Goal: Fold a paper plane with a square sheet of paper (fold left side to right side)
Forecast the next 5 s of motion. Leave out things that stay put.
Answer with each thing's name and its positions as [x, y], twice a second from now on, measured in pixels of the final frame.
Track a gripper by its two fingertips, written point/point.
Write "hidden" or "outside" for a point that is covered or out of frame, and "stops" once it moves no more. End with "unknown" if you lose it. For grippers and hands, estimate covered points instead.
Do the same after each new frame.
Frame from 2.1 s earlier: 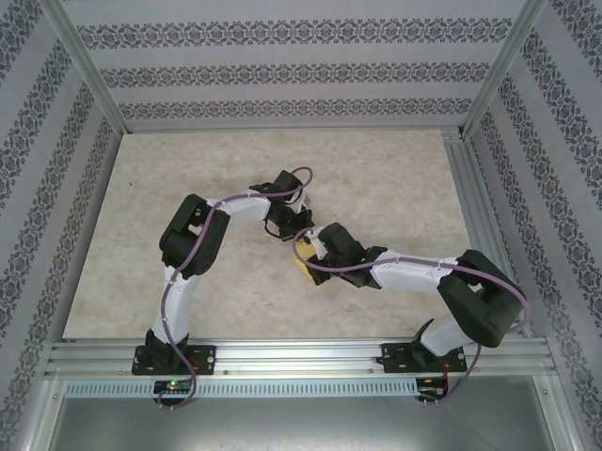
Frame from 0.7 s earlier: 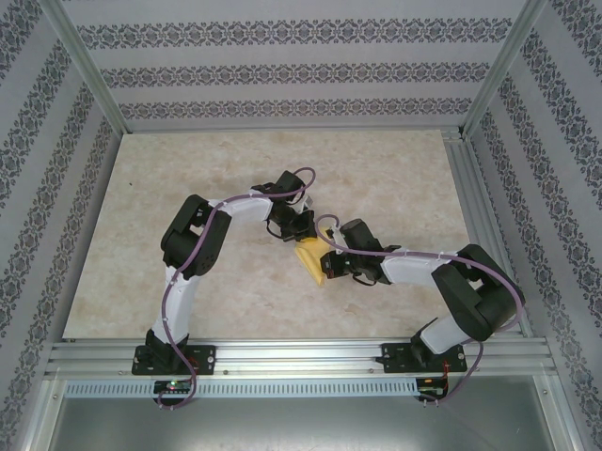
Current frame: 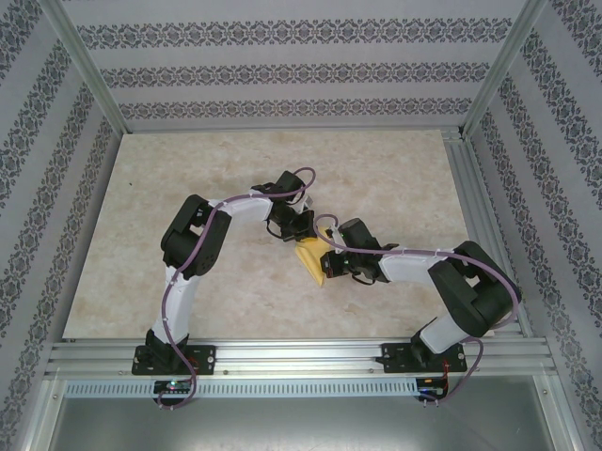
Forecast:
robot's left gripper: [315, 240]/[315, 240] [315, 240]/[315, 240] [315, 240]/[316, 240] [312, 239]/[315, 238] [302, 226]/[304, 224] [304, 253]/[306, 252] [312, 256]/[313, 256] [310, 260]/[312, 259] stops

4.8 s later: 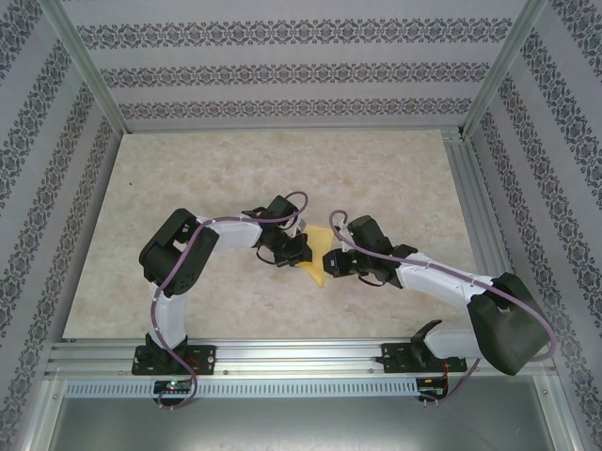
robot's left gripper: [310, 264]/[311, 263] [310, 264]/[311, 263] [310, 264]/[311, 263] [310, 264]/[311, 263] [310, 263]/[311, 262] [310, 263]/[311, 262] [310, 251]/[311, 251] [309, 263]/[310, 263] [313, 270]/[313, 270] [311, 271]/[312, 270] [304, 260]/[305, 260]
robot's right gripper: [323, 265]/[325, 264] [313, 283]/[315, 283] [315, 286]/[316, 286] [323, 294]/[324, 294] [315, 279]/[316, 279] stops

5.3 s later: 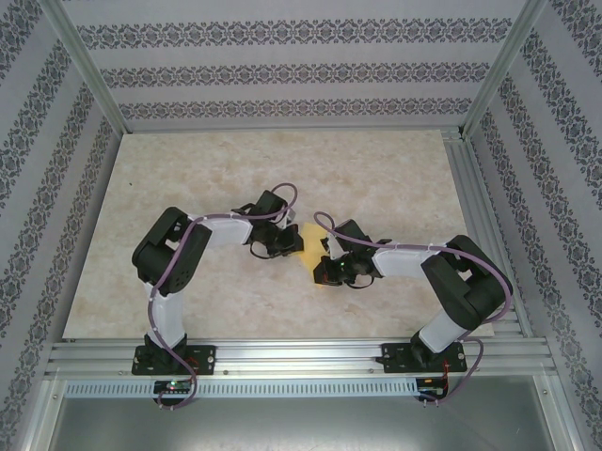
robot's left gripper: [301, 251]/[302, 250] [290, 241]/[291, 240] [269, 232]/[277, 226] [280, 246]/[291, 238] [285, 253]/[297, 245] [294, 254]/[306, 246] [299, 253]/[308, 247] [303, 251]/[303, 251] [303, 253]/[304, 253] [305, 250]/[306, 249] [304, 249]/[307, 247]
robot's right gripper: [315, 283]/[315, 283] [315, 282]/[315, 282] [319, 278]/[323, 278] [317, 248]/[327, 249] [320, 256]/[323, 257] [321, 257]/[322, 257] [321, 257]/[323, 258] [324, 250]/[330, 250] [309, 271]/[316, 269] [311, 281]/[319, 278] [316, 277]/[319, 276]

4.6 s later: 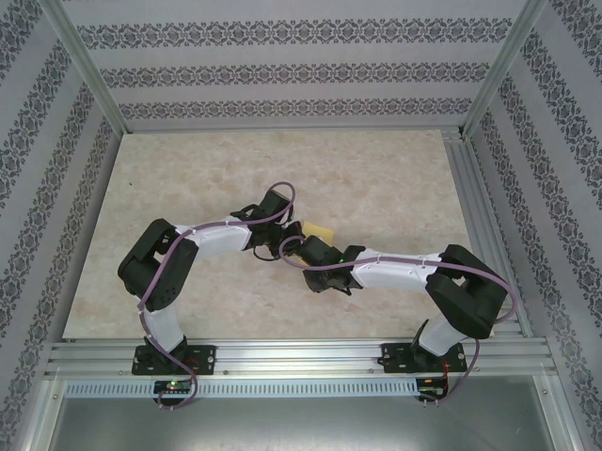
robot's left gripper: [305, 249]/[306, 249] [301, 251]/[308, 247] [282, 231]/[301, 219] [291, 251]/[299, 246] [307, 249]/[313, 245] [313, 253]/[319, 249] stops
robot's right gripper: [312, 280]/[320, 276] [317, 277]/[319, 276] [325, 277]/[326, 277] [326, 279]/[327, 278] [326, 279]/[328, 278] [324, 279]/[328, 278] [329, 268]/[337, 268] [327, 264]/[335, 264] [322, 274]/[328, 274] [320, 270]/[323, 270] [320, 265]/[328, 265]

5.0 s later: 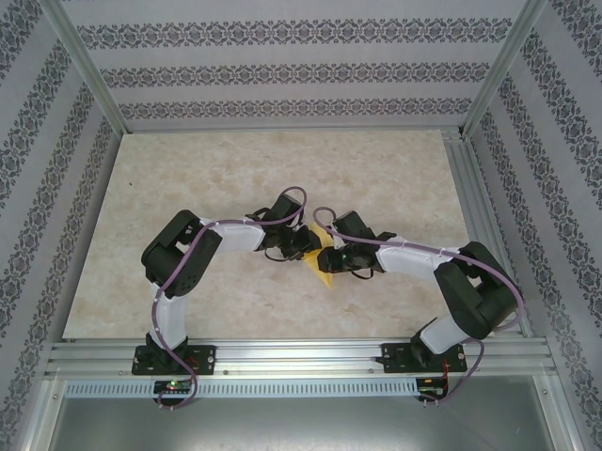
robot's right gripper: [320, 266]/[328, 265] [318, 266]/[320, 265] [317, 262]/[323, 262] [320, 246]/[326, 247] [326, 245]/[333, 248] [324, 250]/[329, 253] [328, 252]/[328, 252] stops

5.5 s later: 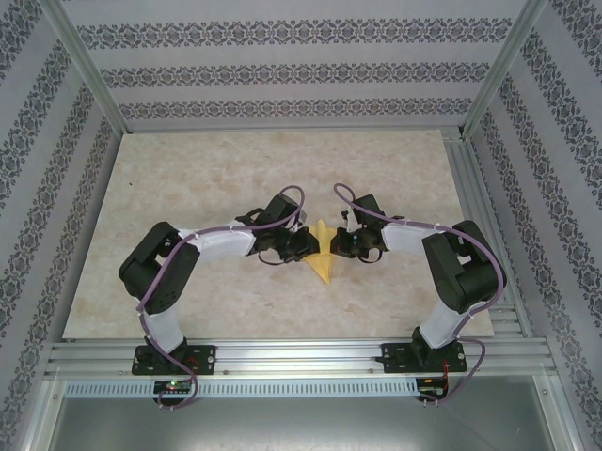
robot's left gripper: [315, 255]/[319, 253] [330, 268]/[332, 267] [329, 274]/[330, 274] [329, 276]/[331, 275] [328, 277]/[330, 276] [329, 272]/[333, 270] [325, 273]/[328, 272] [326, 275]/[328, 274] [328, 275]/[330, 274] stops

